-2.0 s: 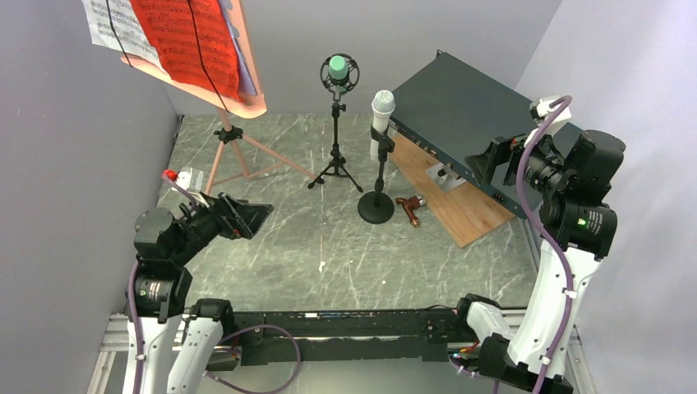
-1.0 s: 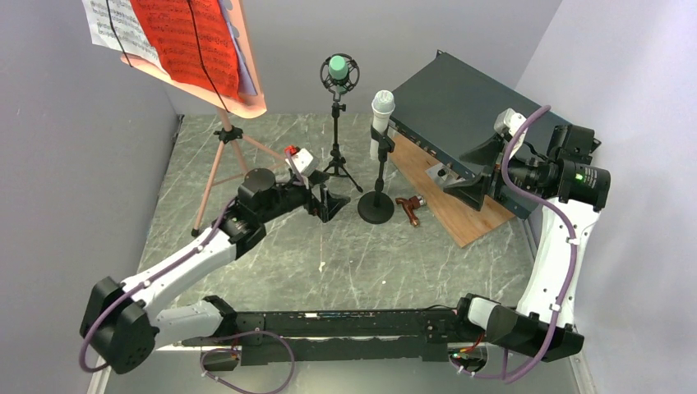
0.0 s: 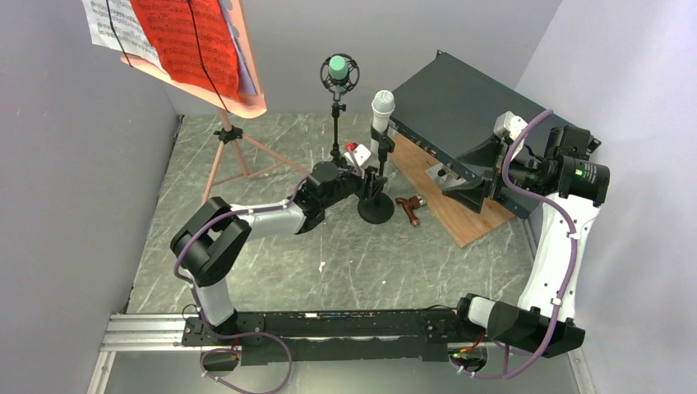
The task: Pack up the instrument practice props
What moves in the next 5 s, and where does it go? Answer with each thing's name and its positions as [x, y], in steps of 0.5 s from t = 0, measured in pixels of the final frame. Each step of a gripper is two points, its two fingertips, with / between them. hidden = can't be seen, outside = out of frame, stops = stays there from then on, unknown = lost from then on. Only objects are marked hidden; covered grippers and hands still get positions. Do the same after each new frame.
white handheld microphone: [380, 123] [382, 125] [377, 155] [370, 166] [367, 165] [366, 163] [366, 163] [366, 163] [366, 163] [369, 163] [388, 170]
black round-base microphone stand: [378, 183] [377, 184] [374, 213] [374, 222] [373, 219] [372, 219] [372, 219] [372, 219] [372, 219] [375, 219] [382, 225]
robot's left gripper: [378, 170]/[387, 179] [388, 169]/[390, 170] [386, 207]/[388, 209] [384, 205]/[386, 206] [367, 212]/[387, 222] [346, 222]/[367, 249] [335, 156]/[355, 184] [359, 154]/[370, 177] [369, 149]/[376, 167] [372, 154]/[376, 163] [391, 163]/[400, 171]
robot's right gripper: [443, 189]/[456, 158] [443, 191]/[455, 160] [442, 192]/[454, 162] [440, 193]/[454, 166] [436, 196]/[448, 168] [412, 219]/[415, 185] [410, 225]/[412, 191] [410, 226]/[412, 191] [410, 226]/[411, 191] [408, 227]/[409, 192] [403, 203]/[407, 168]

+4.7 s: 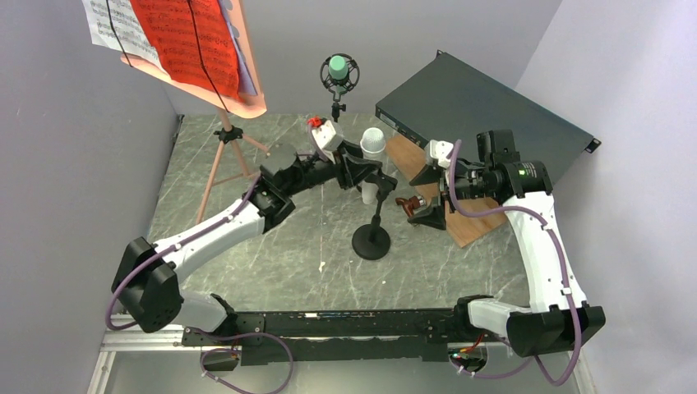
white handheld microphone: [371, 163] [386, 168] [380, 162] [360, 162] [333, 194] [313, 219] [317, 222] [339, 205] [357, 189] [372, 178] [385, 180]
robot's left gripper: [377, 154]/[382, 163] [388, 158]/[398, 166] [382, 154]/[392, 161] [359, 153]/[370, 160] [337, 188]/[346, 196] [310, 214]/[320, 218] [311, 207]/[320, 206] [341, 186]/[349, 186] [358, 176]/[365, 177] [373, 164]/[381, 164] [377, 164]/[386, 164]
robot's right gripper: [408, 219]/[409, 184] [399, 202]/[404, 168] [394, 193]/[395, 183] [392, 193]/[394, 183] [390, 212]/[391, 180] [403, 218]/[402, 184] [414, 222]/[416, 187] [418, 221]/[422, 186] stops

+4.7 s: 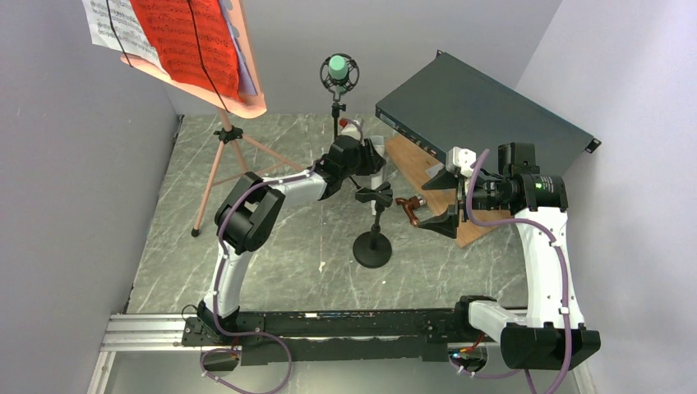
white handheld microphone: [377, 174] [393, 186] [390, 190] [386, 193] stops
black round-base microphone stand: [374, 229] [374, 229] [374, 229] [374, 229] [374, 229] [374, 229] [374, 229] [374, 227] [360, 224] [300, 202] [247, 202]
robot's left gripper: [377, 162]/[385, 162] [376, 167]/[387, 167] [372, 183]/[382, 184] [359, 192]/[370, 193] [330, 211]/[349, 222] [342, 207]/[354, 231] [371, 198]/[379, 224] [383, 212]/[385, 223] [373, 215]/[373, 215] [302, 181]/[302, 181] [250, 183]/[250, 183]
robot's right gripper: [418, 223]/[422, 188] [418, 223]/[422, 188] [419, 224]/[423, 188] [419, 226]/[423, 191] [418, 231]/[422, 196] [417, 238]/[419, 203] stops

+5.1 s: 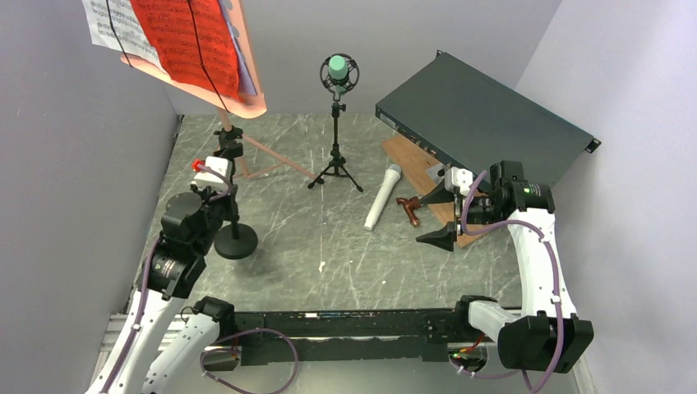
black round-base microphone stand: [233, 205] [203, 199] [162, 180] [159, 159] [169, 160] [175, 160] [176, 160] [176, 160] [175, 159] [172, 158] [168, 160]
robot's left gripper: [234, 185]/[234, 185] [193, 179]/[193, 179] [151, 163]/[151, 163] [148, 144]/[148, 144] [159, 142]/[161, 142] [148, 140]/[173, 136] [149, 174]/[179, 159] [160, 185]/[191, 170] [159, 164]/[183, 155] [162, 148]/[162, 148] [129, 127]/[129, 127]

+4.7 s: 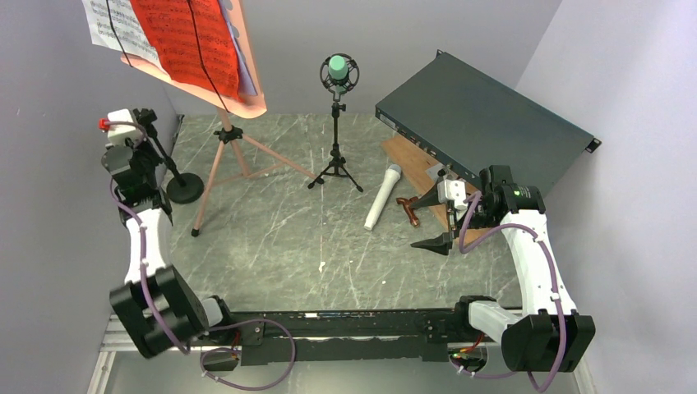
black round-base microphone stand: [170, 160] [166, 160] [162, 161] [160, 161] [161, 160] [161, 160] [161, 160] [162, 160] [156, 156] [128, 147] [207, 183]
robot's left gripper: [143, 138]/[143, 138] [138, 145]/[144, 144] [146, 173]/[170, 165] [158, 152]/[158, 152] [131, 137]/[140, 135] [143, 166]/[176, 159] [130, 175]/[156, 165] [151, 162]/[171, 156] [153, 146]/[153, 146] [127, 138]/[127, 138] [238, 171]/[238, 171]
robot's right gripper: [411, 244]/[410, 207] [411, 245]/[409, 208] [407, 251]/[403, 214] [408, 250]/[403, 214] [407, 250]/[403, 213] [406, 241]/[401, 206] [404, 232]/[397, 201] [402, 232]/[396, 201] [401, 232]/[395, 200] [402, 235]/[395, 204] [400, 250]/[392, 217]

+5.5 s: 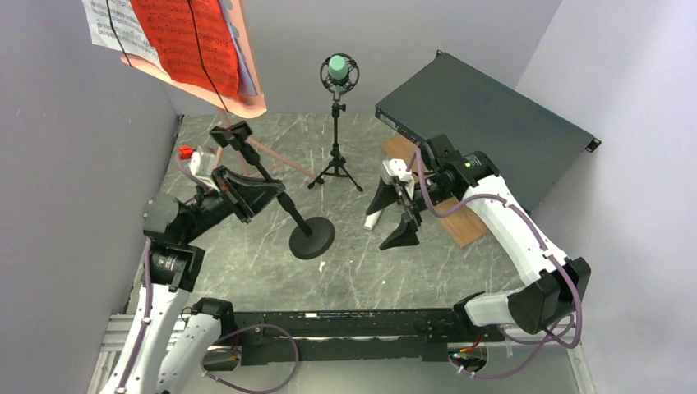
black round-base microphone stand: [279, 196] [334, 207] [351, 198] [358, 192] [371, 194] stops
robot's left gripper: [281, 182]/[281, 182] [363, 217]/[363, 217] [355, 183]/[355, 183] [358, 177]/[358, 177] [340, 177]/[361, 200] [352, 194]/[369, 221] [373, 197]/[382, 221] [382, 200]/[386, 216] [381, 201]/[382, 203] [373, 195]/[378, 195] [344, 194]/[366, 218]
robot's right gripper: [380, 247]/[367, 214] [359, 246]/[347, 218] [366, 236]/[356, 209] [361, 219]/[360, 216] [376, 223]/[374, 218] stops

